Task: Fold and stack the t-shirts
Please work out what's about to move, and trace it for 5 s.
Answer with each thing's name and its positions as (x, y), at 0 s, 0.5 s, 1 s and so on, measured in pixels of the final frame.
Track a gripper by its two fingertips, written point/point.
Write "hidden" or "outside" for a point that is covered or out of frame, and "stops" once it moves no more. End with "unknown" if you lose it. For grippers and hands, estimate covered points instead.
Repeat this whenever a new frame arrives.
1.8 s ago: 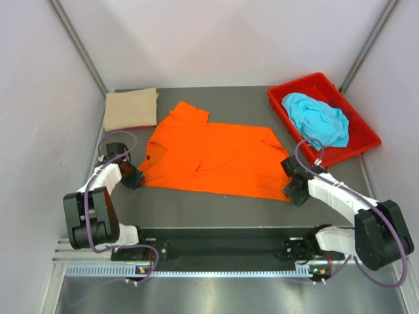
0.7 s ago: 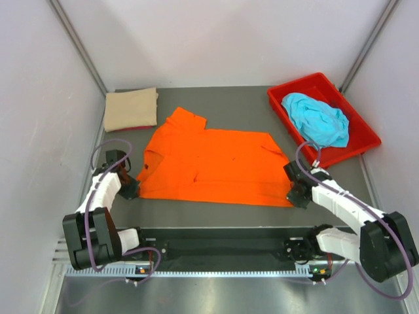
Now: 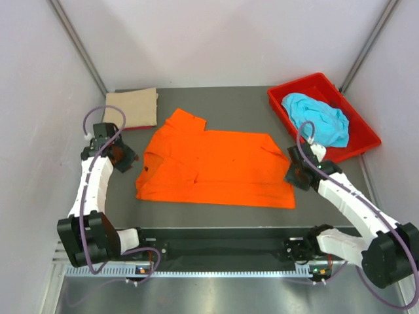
robot's left gripper: (132, 166)/(137, 160) (150, 127)/(158, 121) (163, 114)/(171, 112) (173, 113)/(181, 112) (181, 112)/(181, 112) (185, 112)/(185, 112) (184, 112)/(184, 112) (183, 110)/(183, 110) (181, 107)/(181, 107) (173, 104)/(173, 104) (162, 114)/(162, 114)
robot's right gripper: (290, 179)/(298, 183) (264, 146)/(275, 144) (261, 140)/(271, 140) (262, 143)/(271, 144) (264, 145)/(272, 145) (264, 147)/(272, 147) (262, 144)/(271, 145) (261, 144)/(269, 145) (273, 143)/(273, 143) (287, 140)/(287, 140) (290, 146)/(290, 146)

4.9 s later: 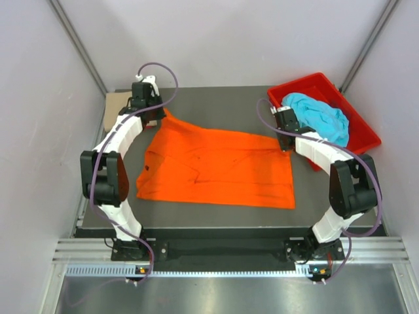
orange t-shirt: (213, 166) (213, 171) (215, 176) stops
robot's left gripper: (163, 113)/(163, 113) (152, 128)/(152, 128) (152, 153)/(152, 153) (151, 161)/(151, 161) (150, 165)/(150, 165) (149, 169)/(149, 169) (139, 169)/(147, 166) (160, 164)/(168, 161) (159, 172)/(167, 169) stops
robot's right gripper: (290, 145)/(290, 145) (287, 153)/(287, 153) (288, 158)/(288, 158) (288, 165)/(288, 165) (288, 166)/(289, 166) (287, 171)/(290, 168) (288, 159)/(295, 156) (289, 173)/(293, 174) (285, 174)/(288, 177) (287, 168)/(290, 171) (287, 176)/(290, 180)

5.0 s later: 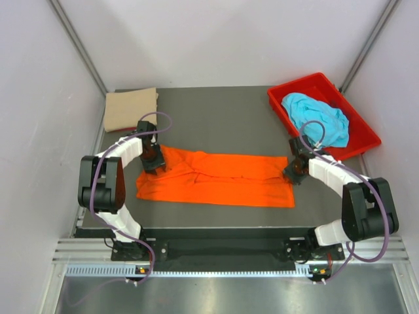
robot's left gripper: (156, 173)/(164, 170) (156, 173)/(163, 170) (155, 173)/(162, 170) (154, 173)/(161, 171) (153, 173)/(161, 171) (154, 173)/(161, 171) (154, 173)/(161, 171) (153, 173)/(161, 171) (153, 173)/(162, 170) (150, 156)/(159, 153) (141, 165)/(147, 160)
robot's right gripper: (287, 177)/(290, 180) (286, 175)/(288, 178) (284, 172)/(287, 175) (289, 174)/(289, 174) (288, 168)/(291, 171) (285, 172)/(287, 176) (283, 177)/(284, 180) (292, 171)/(292, 171) (291, 174)/(293, 176) (276, 163)/(279, 166) (197, 150)/(203, 149)

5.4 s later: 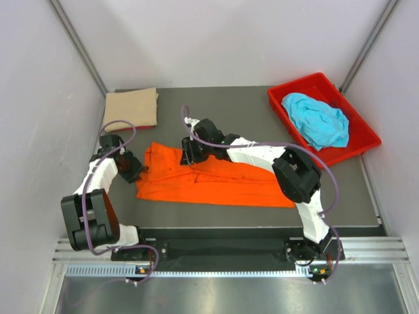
robot's left gripper: (142, 178)/(147, 172) (145, 176)/(152, 170) (144, 178)/(151, 172) (154, 172)/(154, 172) (158, 149)/(158, 149) (163, 145)/(163, 145) (154, 167)/(154, 167) (145, 170)/(150, 165) (149, 172)/(154, 167) (150, 176)/(155, 171) (152, 175)/(156, 171)
robot's right gripper: (181, 164)/(188, 161) (186, 165)/(193, 163) (188, 165)/(194, 163) (187, 161)/(194, 159) (187, 165)/(194, 162) (181, 161)/(189, 158) (183, 164)/(190, 160) (175, 164)/(181, 162) (180, 166)/(187, 164) (183, 166)/(183, 166) (185, 176)/(188, 175)

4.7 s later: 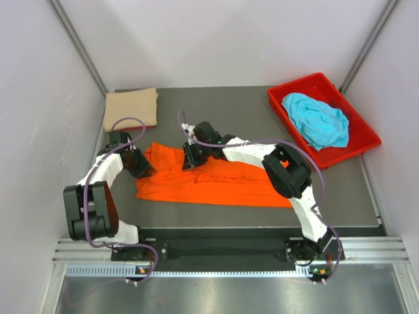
robot's left gripper: (152, 174)/(156, 171) (147, 176)/(154, 170) (149, 174)/(154, 169) (153, 171)/(153, 171) (150, 172)/(152, 170) (151, 175)/(154, 172) (155, 173)/(155, 173) (157, 176)/(157, 176) (155, 177)/(155, 177) (154, 176)/(154, 176) (157, 182)/(157, 182)
robot's right gripper: (183, 169)/(185, 169) (186, 176)/(188, 174) (175, 160)/(181, 157) (178, 166)/(184, 164) (179, 166)/(185, 164) (179, 165)/(185, 163) (181, 164)/(181, 164) (182, 166)/(186, 164) (183, 166)/(188, 163) (184, 165)/(184, 165) (192, 174)/(192, 174)

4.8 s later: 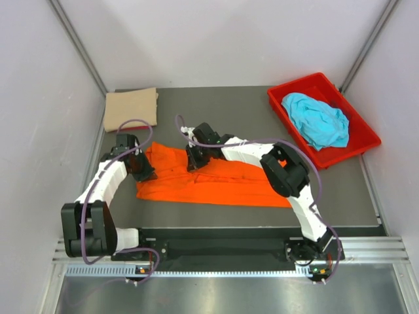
robot's left gripper: (157, 177)/(157, 177) (149, 182)/(154, 178) (148, 176)/(153, 171) (153, 175)/(153, 175) (152, 176)/(152, 176) (153, 184)/(153, 184) (156, 192)/(156, 192) (154, 182)/(158, 179) (149, 161)/(153, 157) stops
robot's right gripper: (188, 170)/(188, 170) (190, 178)/(190, 178) (188, 171)/(190, 170) (194, 169)/(196, 168) (199, 167)/(201, 166) (200, 168)/(201, 167) (199, 168)/(201, 167) (196, 168)/(201, 166) (183, 168)/(189, 165) (179, 171)/(184, 168) (187, 176)/(187, 176)

